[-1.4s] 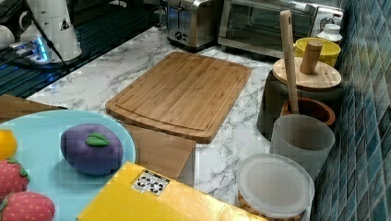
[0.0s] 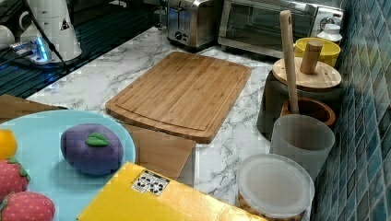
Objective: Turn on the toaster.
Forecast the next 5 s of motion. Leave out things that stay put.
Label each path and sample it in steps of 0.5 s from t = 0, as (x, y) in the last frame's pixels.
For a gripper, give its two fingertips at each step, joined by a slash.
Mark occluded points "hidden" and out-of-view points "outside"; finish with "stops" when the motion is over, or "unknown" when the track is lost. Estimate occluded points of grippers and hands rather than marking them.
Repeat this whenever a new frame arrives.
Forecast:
black toaster lever: (176, 9) (176, 9) (176, 9) (176, 9) (176, 9) (176, 10) (176, 12) (176, 15) (176, 20) (176, 24) (176, 25)
robot gripper: outside outside outside outside outside (175, 4)/(178, 5) (175, 9)/(178, 10) (175, 13)/(178, 15) (175, 18)/(178, 20) (175, 23)/(178, 24) (175, 23)/(178, 24)

